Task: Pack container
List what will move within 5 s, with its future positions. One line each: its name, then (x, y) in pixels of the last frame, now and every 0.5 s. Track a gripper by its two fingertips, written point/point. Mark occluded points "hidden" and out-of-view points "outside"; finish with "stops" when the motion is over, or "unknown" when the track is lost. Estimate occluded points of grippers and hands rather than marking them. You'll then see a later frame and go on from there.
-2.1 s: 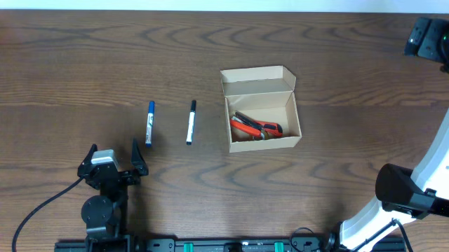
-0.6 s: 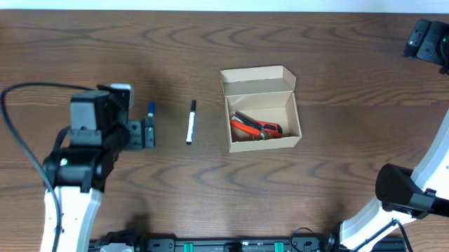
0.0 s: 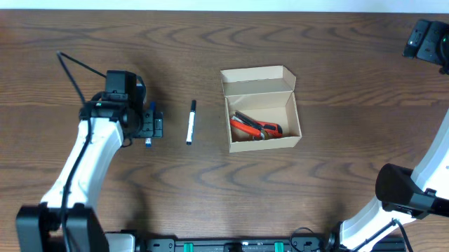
robot's left gripper: (124, 127)/(157, 127) (127, 128)/(159, 129) (128, 125)/(160, 126) (128, 115)/(160, 116) (125, 116)/(157, 115) (130, 124)/(160, 122) (131, 130)/(161, 129) (134, 131)/(164, 130) stops

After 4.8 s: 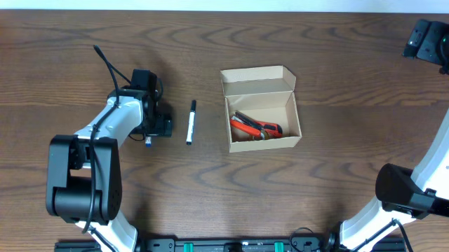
blue-capped marker: (150, 124) (152, 124) (154, 124) (156, 122) (156, 118) (200, 103) (244, 107) (252, 113) (252, 114) (251, 118) (251, 113)
robot's left gripper: (134, 131)/(164, 132) (136, 129)/(167, 130) (146, 129)/(163, 129) (153, 129)/(154, 129) (154, 123)/(156, 123) (213, 91)/(214, 92) (242, 113)/(243, 113) (248, 120)/(249, 121) (249, 118)/(250, 119) (249, 124)/(250, 124) (247, 121)/(253, 127)

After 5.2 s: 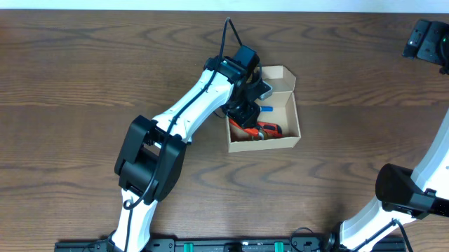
robot's left gripper: (245, 119)/(254, 127) (243, 87)/(254, 95) (172, 73)/(188, 76) (168, 99)/(183, 101) (181, 110)/(196, 111) (183, 114)/(198, 115) (182, 118)/(197, 119) (188, 121)/(203, 123) (186, 124)/(201, 125) stops

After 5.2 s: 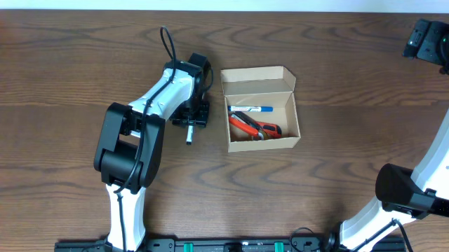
black-capped marker: (191, 122) (191, 122) (193, 119) (207, 114) (231, 109) (255, 105) (256, 109) (255, 114) (253, 119) stops
robot's left gripper: (186, 127)/(200, 129) (189, 128)/(197, 129) (192, 128)/(193, 128) (191, 93)/(192, 93) (243, 87)/(244, 87) (256, 107)/(257, 107) (255, 115)/(256, 115) (253, 121)/(254, 121) (253, 122)/(254, 122) (251, 126)/(254, 127) (244, 121)/(253, 127)

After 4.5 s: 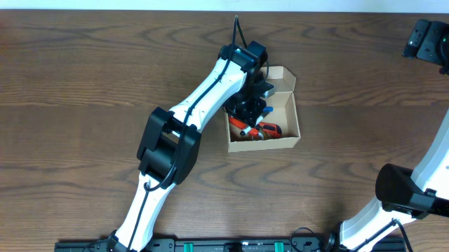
black-capped marker: (257, 120) (257, 119) (248, 113) stops
open cardboard box: (260, 110) (260, 110) (249, 111) stops
red and black stapler: (246, 125) (246, 125) (234, 124) stops
red utility knife: (265, 127) (265, 127) (253, 130) stops
robot's left gripper: (251, 126)/(254, 127) (243, 121)/(252, 126) (231, 89)/(241, 93) (221, 63)/(232, 67) (144, 52)/(157, 53) (159, 77)/(161, 77) (176, 92)/(177, 92) (186, 98)/(186, 98) (199, 100)/(200, 99) (211, 114)/(211, 114) (214, 113)/(214, 113)
robot's right gripper: (416, 47)/outside (416, 47)/outside (416, 47)/outside (416, 47)/outside (416, 47)/outside (422, 45)/outside (401, 23)/(447, 38) (362, 75)/(376, 82) (333, 88)/(343, 96) stops

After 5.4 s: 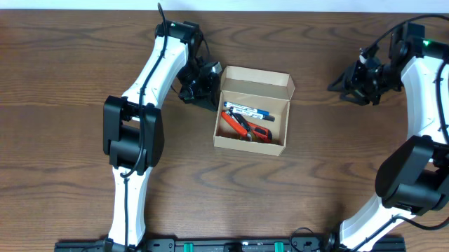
robot's left gripper: (216, 110)/(217, 110) (214, 109)/(214, 109) (213, 111)/(213, 111) (213, 112)/(213, 112) (212, 113)/(213, 113) (214, 114)/(214, 114) (218, 115)/(218, 115) (217, 115)/(217, 115) (193, 103)/(198, 102) (204, 102)/(205, 101) (206, 102)/(207, 102)
robot's right gripper: (329, 89)/(337, 96) (300, 99)/(306, 103) (298, 105)/(298, 106) (303, 94)/(303, 94) (296, 97)/(296, 97) (295, 90)/(295, 90) (291, 86)/(291, 86) (286, 85)/(289, 88) (292, 87)/(302, 97) (298, 86)/(299, 86) (300, 75)/(300, 75)

